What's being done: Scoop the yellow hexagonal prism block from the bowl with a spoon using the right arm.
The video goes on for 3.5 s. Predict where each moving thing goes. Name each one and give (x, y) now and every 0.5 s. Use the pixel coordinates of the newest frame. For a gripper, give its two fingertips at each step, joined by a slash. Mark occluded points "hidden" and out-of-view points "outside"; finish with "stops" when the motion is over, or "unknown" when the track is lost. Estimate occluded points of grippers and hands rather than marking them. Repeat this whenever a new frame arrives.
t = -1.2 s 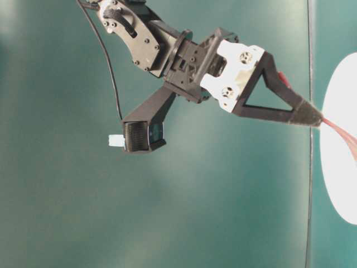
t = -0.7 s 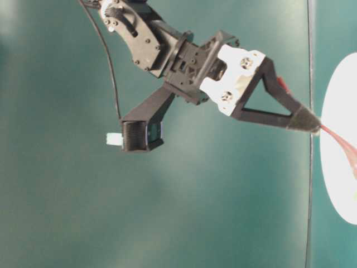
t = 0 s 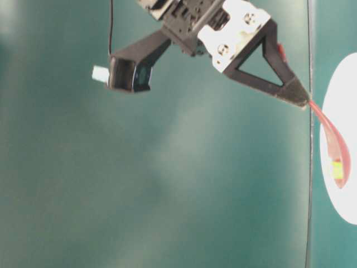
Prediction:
red spoon: (322, 118) (306, 107) (292, 104) (270, 100) (247, 96) (243, 96) stops
yellow hexagonal block: (336, 170) (309, 152) (292, 151) (268, 147) (245, 144) (240, 143) stops
robot's right gripper: (298, 107)/(293, 104) (287, 90)/(284, 87) (273, 87)/(271, 84) (235, 76)/(238, 76) (220, 72)/(225, 73) (218, 74)/(222, 75) stops

